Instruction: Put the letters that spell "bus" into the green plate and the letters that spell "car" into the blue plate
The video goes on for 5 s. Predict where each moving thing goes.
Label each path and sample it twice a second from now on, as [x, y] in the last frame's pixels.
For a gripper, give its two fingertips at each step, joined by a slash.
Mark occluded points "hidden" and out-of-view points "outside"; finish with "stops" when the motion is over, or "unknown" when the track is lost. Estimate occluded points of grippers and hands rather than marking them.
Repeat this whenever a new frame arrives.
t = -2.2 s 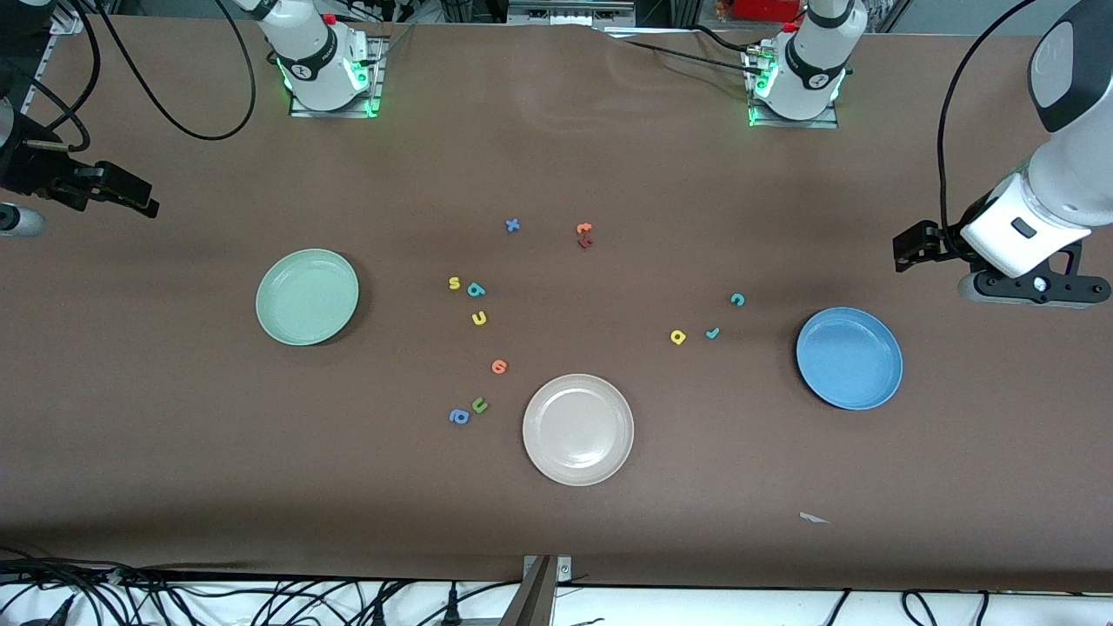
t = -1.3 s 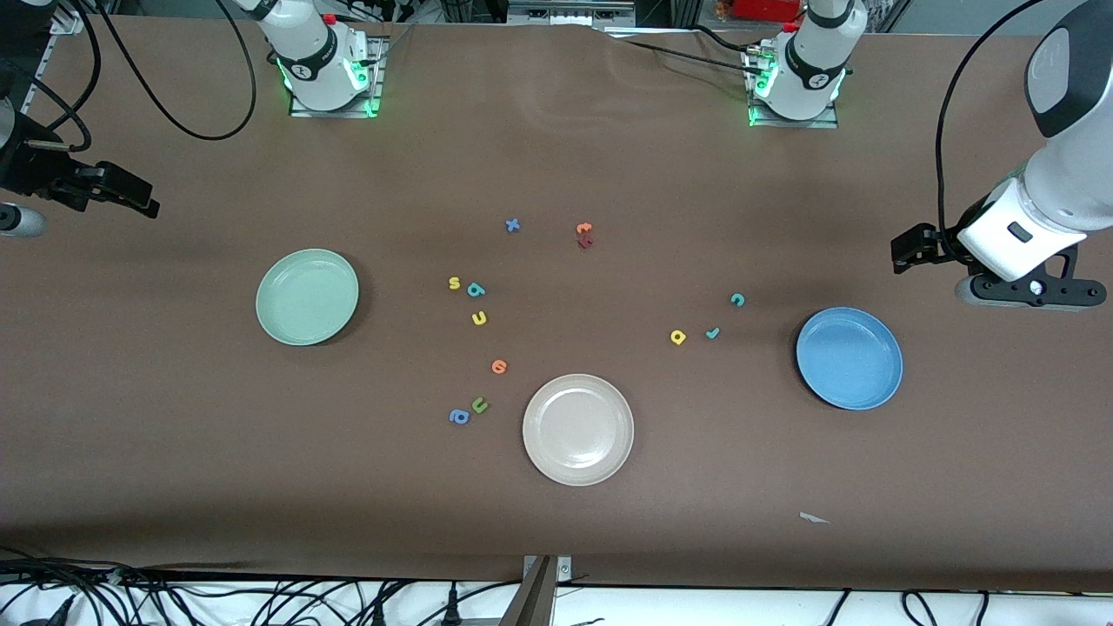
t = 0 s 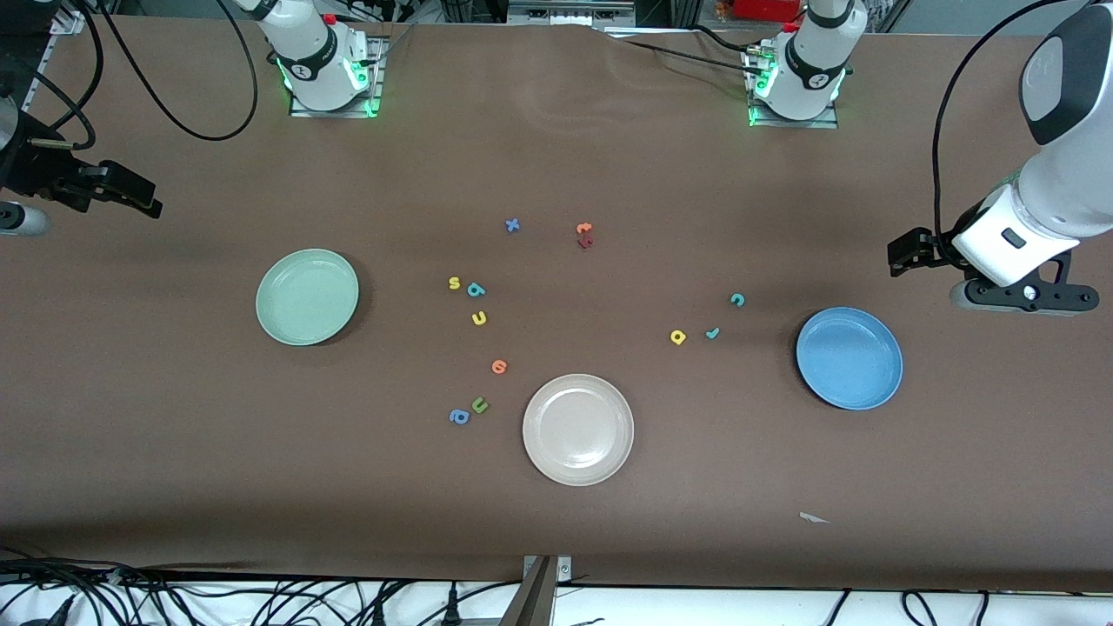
robot's left gripper: [894, 269]/[962, 274] [899, 270]/[967, 274] [901, 269]/[969, 273] [903, 268]/[971, 272] [905, 266]/[974, 270] [905, 266]/[974, 270] [898, 268]/[966, 272] [824, 302]/[885, 305] [720, 329]/[772, 328] [666, 338]/[712, 336] [662, 334]/[707, 337]
robot's right gripper: [91, 207]/[157, 213] [91, 212]/[157, 217] [91, 212]/[157, 218] [91, 212]/[157, 218] [91, 212]/[157, 218] [92, 212]/[157, 218] [92, 212]/[157, 218] [92, 212]/[157, 218] [164, 217]/[228, 216] [291, 266]/[347, 265] [388, 277]/[422, 281]

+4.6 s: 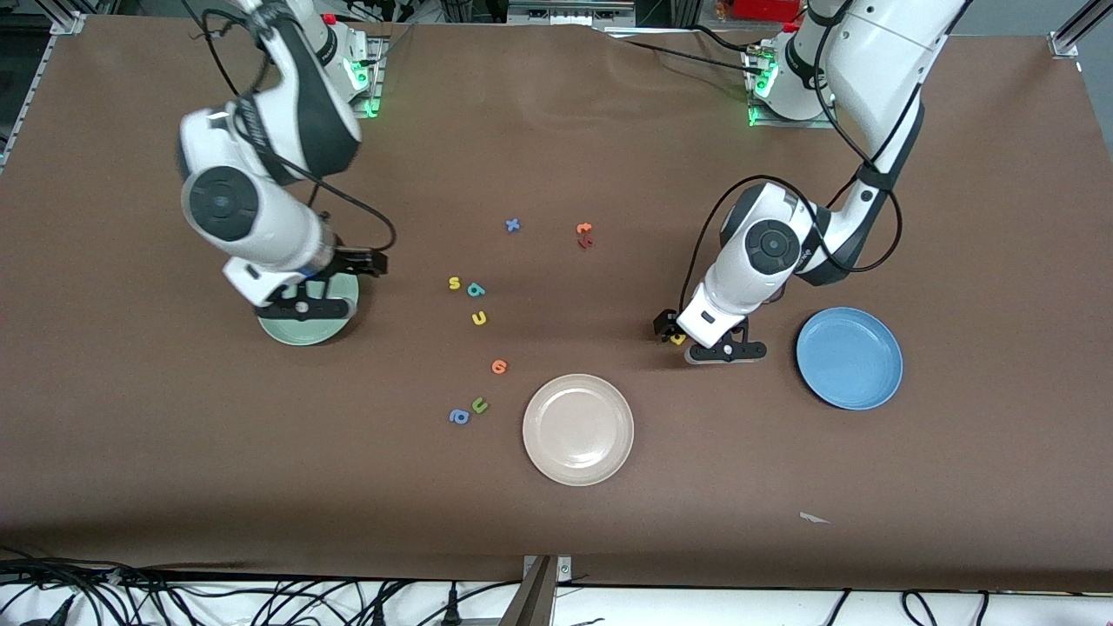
yellow letter s: [454, 282] [454, 282] [454, 282] [454, 282] [454, 282] hidden hidden hidden [317, 280] stops
yellow letter a: [678, 337] hidden hidden hidden hidden hidden hidden hidden hidden hidden [856, 377]
robot's left gripper: [665, 336]/[710, 335] [663, 334]/[707, 338] [661, 333]/[702, 340] [654, 332]/[688, 339] [657, 335]/[683, 340] [659, 336]/[678, 339] [662, 336]/[676, 339] [673, 339]/[687, 341] [760, 363]/[774, 367] [844, 366]/[865, 375] [748, 351]/[792, 366]
robot's right gripper: [317, 272]/[371, 272] [404, 275]/[437, 280] [435, 281]/[463, 286] [444, 286]/[462, 288] [439, 288]/[450, 289] [340, 292]/[352, 291] [306, 283]/[324, 282] [313, 286]/[359, 286] [392, 292]/[438, 289] [441, 294]/[476, 286] [455, 299]/[481, 288]

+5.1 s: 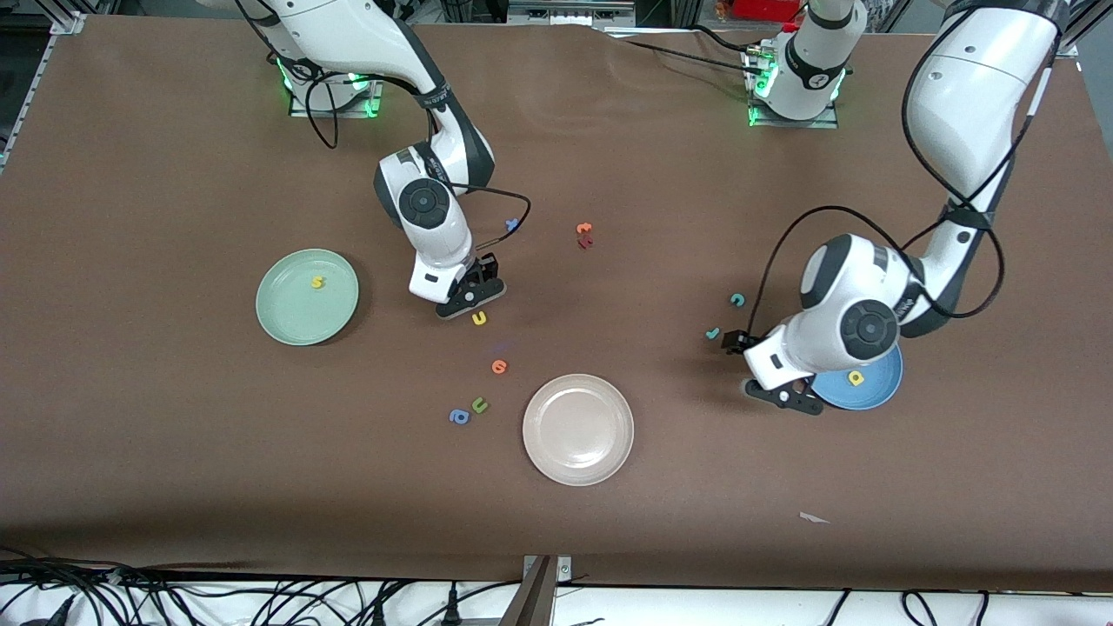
robot's left gripper: [730, 348]/[774, 362] [702, 338]/[744, 348] [694, 323]/[736, 333] [714, 343]/[759, 351] [723, 356]/[769, 362] [734, 364]/[781, 368] [732, 354]/[778, 357] [712, 325]/[755, 328] [687, 318]/[725, 322] [696, 338]/[731, 340] [699, 338]/[723, 340]
robot's right gripper: [457, 299]/[480, 289] [468, 294]/[486, 285] [474, 292]/[478, 290] [410, 295]/[415, 294] [307, 289]/[314, 286] [303, 298]/[342, 283] [401, 308]/[436, 300] [446, 324]/[475, 320] [465, 318]/[489, 314] [472, 320]/[484, 318] [393, 319]/[406, 316]

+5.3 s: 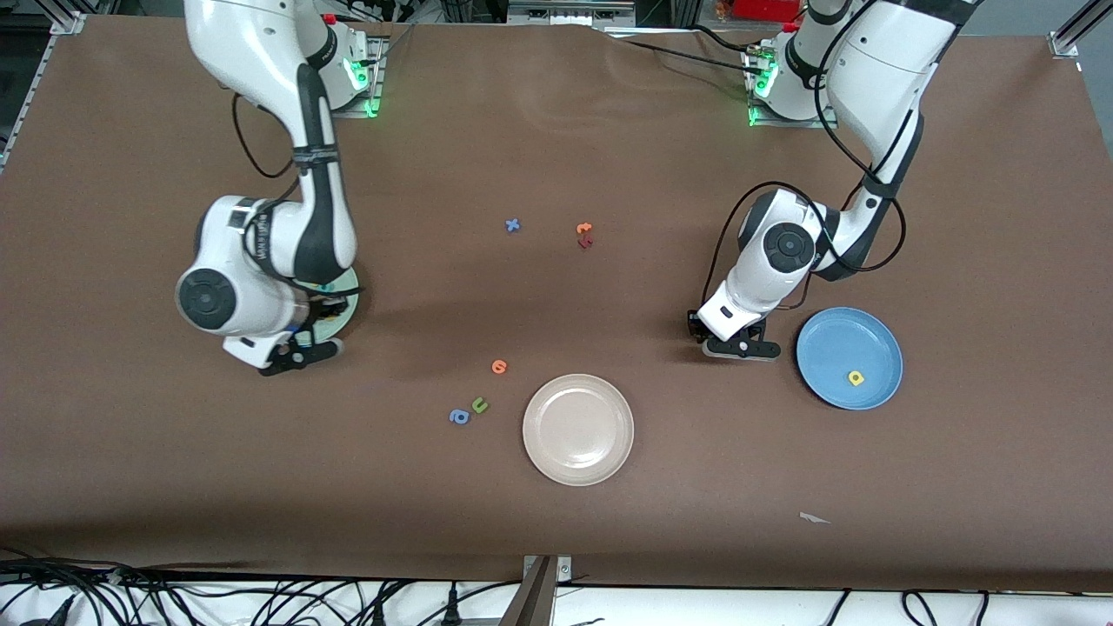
robot's left gripper: [699, 338]/[718, 339] [699, 337]/[717, 339] [701, 334]/[718, 336] [706, 333]/[715, 335] [730, 334]/[739, 335] [829, 350]/[839, 351] [822, 347]/[860, 354] [728, 318]/[772, 330] [727, 301]/[765, 311] [730, 299]/[754, 306] [730, 299]/[742, 303]
robot's right gripper: [321, 314]/[335, 311] [301, 301]/[324, 295] [289, 310]/[338, 301] [210, 277]/[274, 278] [219, 263]/[284, 260] [182, 242]/[248, 243] [76, 195]/[144, 203] [95, 196]/[163, 200] [92, 199]/[160, 202] [94, 210]/[161, 214] [93, 209]/[159, 213]

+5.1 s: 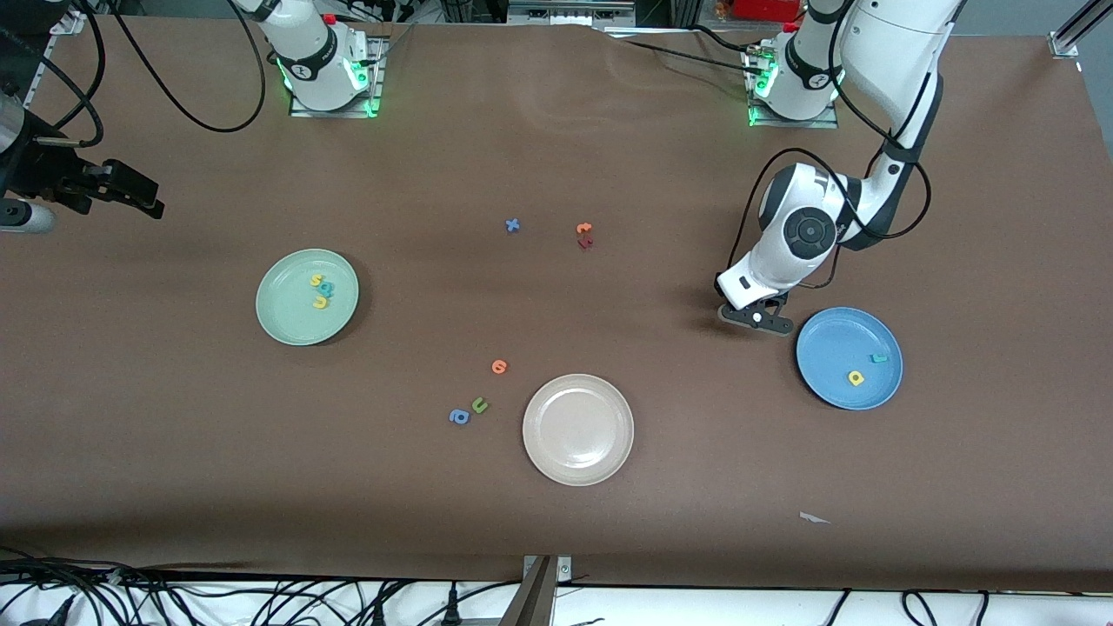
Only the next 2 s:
robot's left gripper: [730, 299]/[743, 303] [752, 305]/[765, 308] [842, 324]/[857, 328] [861, 339]/[905, 349] [898, 282]/[957, 291]

